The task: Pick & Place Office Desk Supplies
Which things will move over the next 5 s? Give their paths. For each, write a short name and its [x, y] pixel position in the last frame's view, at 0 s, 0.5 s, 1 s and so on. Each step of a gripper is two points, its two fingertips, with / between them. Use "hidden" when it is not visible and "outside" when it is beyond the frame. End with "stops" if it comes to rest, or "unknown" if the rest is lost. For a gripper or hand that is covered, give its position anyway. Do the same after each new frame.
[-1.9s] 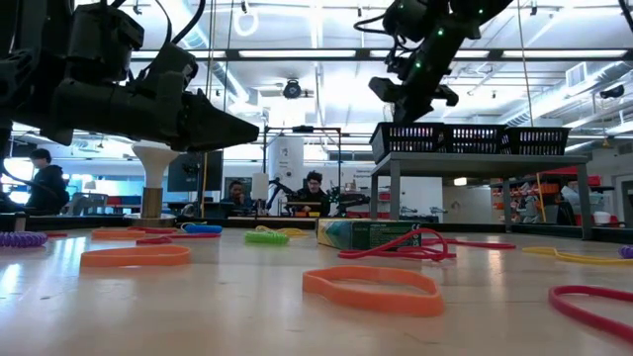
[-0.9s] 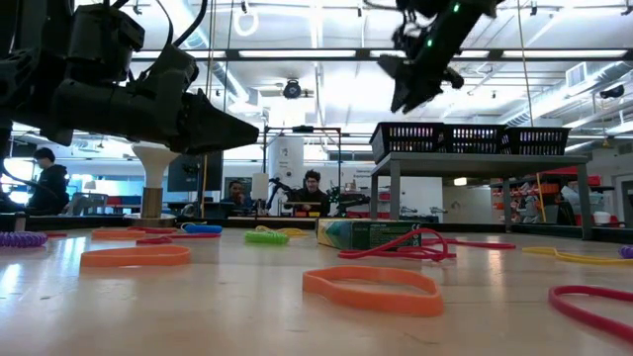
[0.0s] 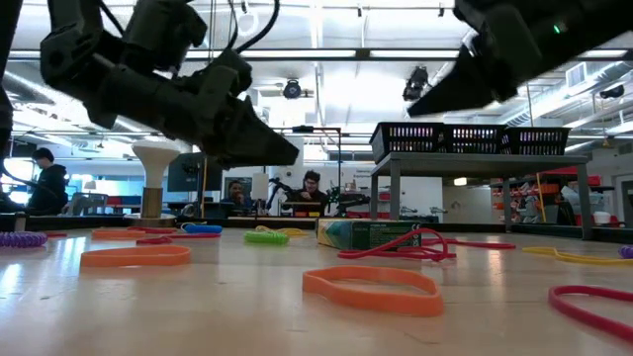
Crayola crayon box: [368, 234] [368, 234] [368, 234] [368, 234] [367, 234] [360, 216] [351, 192] [345, 182] [342, 191] [339, 198] [339, 198]
robot's left gripper: [294, 159]/[297, 153] [302, 156]/[305, 150] [325, 189]/[333, 181] [332, 221]/[341, 215] [336, 226]/[338, 224] [340, 184]/[341, 184] [337, 153]/[337, 153] [327, 142]/[327, 142] [330, 163]/[330, 164] [330, 141]/[329, 160] [306, 91]/[310, 107]
robot's right gripper: [409, 111]/[410, 111] [445, 159]/[444, 160] [449, 164]/[449, 165] [449, 165]/[448, 166] [449, 179]/[449, 179] [447, 176]/[446, 177] stops

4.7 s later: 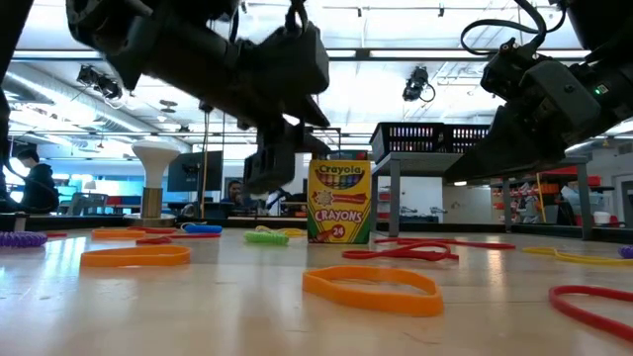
Crayola crayon box: [339, 198] [339, 198] [339, 198] [339, 198] [338, 197] [335, 197] [335, 197] [335, 197] [340, 196] [369, 167] [418, 72]
robot's left gripper: [326, 122]/[326, 146] [281, 119]/[282, 121] [236, 113]/[235, 113] [231, 117]/[231, 117] [231, 120]/[231, 119] [230, 124]/[230, 124] [230, 125]/[230, 125] [230, 125]/[230, 125] [230, 127]/[230, 126] [229, 133]/[229, 133] [228, 136]/[228, 136]
robot's right gripper: [446, 176]/[446, 177] [437, 173]/[437, 174] [368, 104]/[371, 106] [344, 134]/[348, 135] [336, 161]/[338, 162] [335, 165]/[337, 167] [334, 159]/[337, 161] [329, 144]/[332, 149] [332, 172]/[332, 174] [373, 152]/[369, 154] [416, 44]/[413, 47]

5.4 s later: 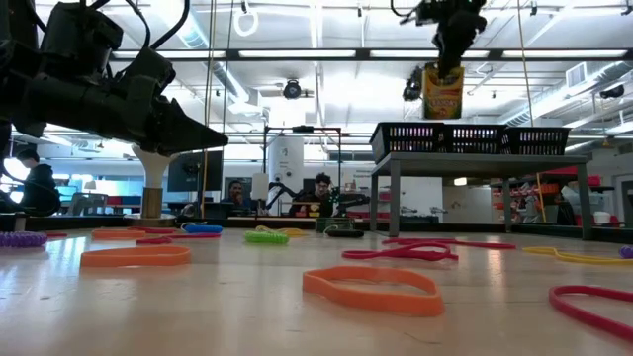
Crayola crayon box: [442, 92] [452, 121] [449, 130] [449, 132] stops
robot's left gripper: [227, 141]/[227, 141] [226, 145]/[226, 145] [226, 146]/[226, 145] [226, 146]/[226, 146] [226, 146]/[226, 146] [226, 146]/[226, 146] [226, 145]/[225, 145] [232, 137]/[232, 137] [242, 130]/[242, 130] [238, 142]/[238, 142] [236, 139]/[235, 139]
robot's right gripper: [441, 78]/[439, 79] [449, 109]/[446, 109] [446, 120]/[443, 120] [447, 121]/[443, 120] [448, 121]/[444, 120] [446, 121]/[443, 120] [447, 121]/[443, 118] [439, 99]/[438, 97] [395, 84]/[395, 84] [429, 125]/[429, 126] [468, 172]/[468, 173]

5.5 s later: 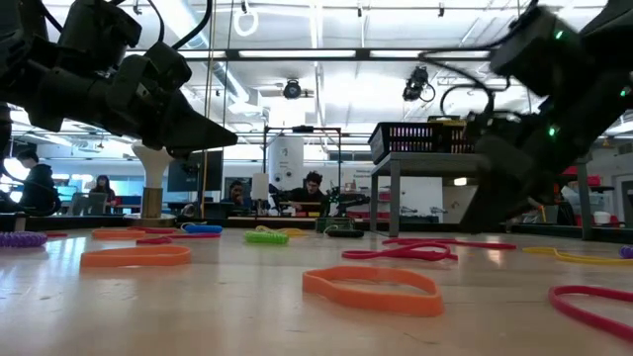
red rubber band: [457, 244] [457, 244] [434, 232] [389, 127] [380, 90] [390, 112] hidden hidden hidden hidden hidden
robot's left gripper: [236, 139]/[236, 139] [236, 139]/[236, 139] [236, 139]/[236, 139] [238, 134]/[238, 134] [238, 133]/[238, 132] [238, 132]/[238, 132] [238, 132]/[238, 132] [238, 133]/[238, 132] [238, 132]/[238, 132] [241, 127]/[241, 127] [258, 137]/[258, 137]
robot's right gripper: [461, 230]/[469, 232] [449, 245]/[452, 245] [435, 222]/[435, 222] [394, 103]/[394, 103] [379, 59]/[379, 59] [391, 113]/[392, 113] [398, 124]/[403, 123] [385, 89]/[385, 89] [386, 123]/[386, 123] [416, 155]/[416, 156] [415, 155]/[415, 155]

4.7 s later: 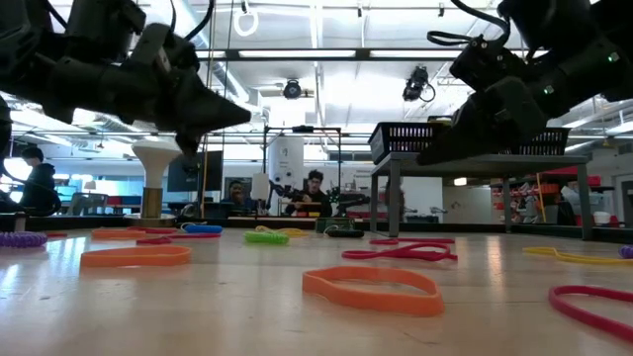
red rubber band: [177, 238] [177, 238] [177, 238] [177, 238] [177, 238] [177, 238] [197, 223] [245, 189] [295, 179] [313, 189] [314, 195]
robot's left gripper: [250, 115]/[250, 114] [246, 165]/[246, 165] [233, 172]/[233, 171] [204, 196]/[205, 196] [179, 215]/[184, 215] [171, 237]/[174, 239] [198, 210]/[198, 210] [246, 161]/[246, 161] [289, 142]/[289, 142] [307, 155]/[307, 155] [312, 147]/[313, 147]
robot's right gripper: [417, 160]/[417, 160] [415, 155]/[414, 155] [414, 155]/[414, 155] [414, 155]/[414, 155] [414, 155]/[414, 155] [414, 155]/[414, 155] [414, 155]/[414, 155] [413, 151]/[412, 151] [404, 131]/[401, 135] [357, 151]/[358, 154] [328, 152]/[334, 155]

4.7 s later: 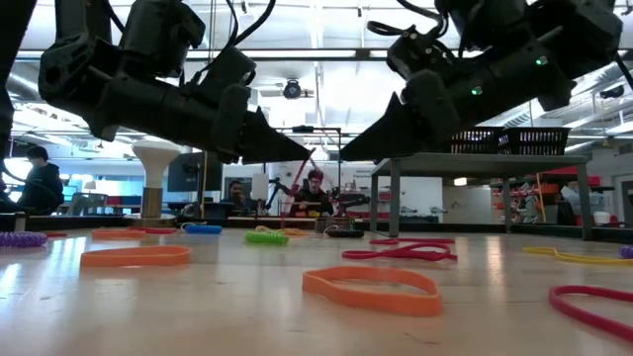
red rubber band: [313, 194] [315, 196] [316, 199] [316, 198] [317, 197] [321, 198] [348, 162] [376, 93] [404, 76] [400, 117] [401, 133]
robot's left gripper: [308, 154]/[308, 154] [313, 147]/[313, 147] [313, 147]/[313, 147] [313, 146]/[313, 146] [313, 144]/[313, 144] [309, 137]/[311, 136] [300, 119]/[304, 114] [279, 130]/[280, 125] [271, 138]/[271, 133] stops
robot's right gripper: [341, 153]/[345, 155] [324, 149]/[327, 155] [331, 166]/[337, 171] [321, 151]/[325, 159] [322, 151]/[323, 153] [326, 146]/[326, 146] [347, 110]/[347, 110] [385, 42]/[385, 42] [403, 43]/[403, 43] [395, 98]/[395, 98] [394, 108]/[396, 108]

